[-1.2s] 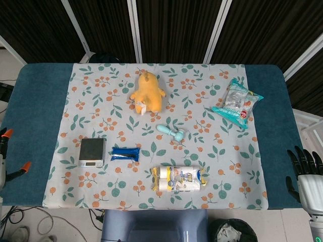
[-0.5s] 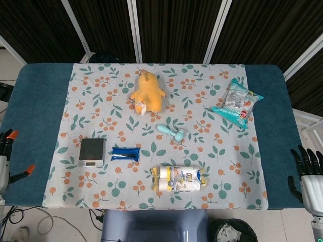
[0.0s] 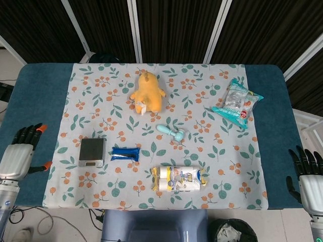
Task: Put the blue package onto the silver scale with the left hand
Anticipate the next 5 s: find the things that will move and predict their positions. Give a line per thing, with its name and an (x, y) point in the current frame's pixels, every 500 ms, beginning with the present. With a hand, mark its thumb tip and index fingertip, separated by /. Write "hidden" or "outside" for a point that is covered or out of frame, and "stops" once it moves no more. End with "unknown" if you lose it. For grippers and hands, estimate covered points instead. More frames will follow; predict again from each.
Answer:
blue package: (125, 154) (125, 154) (125, 154) (125, 154) (125, 154) (124, 150) (113, 144) (94, 142) (88, 144) (89, 146) (89, 147)
left robot hand: (50, 162)/(46, 126) (87, 155)/(93, 121) (112, 160)/(123, 131) (119, 163)/(132, 139) (122, 162)/(134, 143) (122, 158)/(132, 141) (112, 153)/(122, 137) (94, 149)/(102, 135) (87, 152)/(95, 137) (87, 155)/(97, 138) (86, 153)/(97, 132)

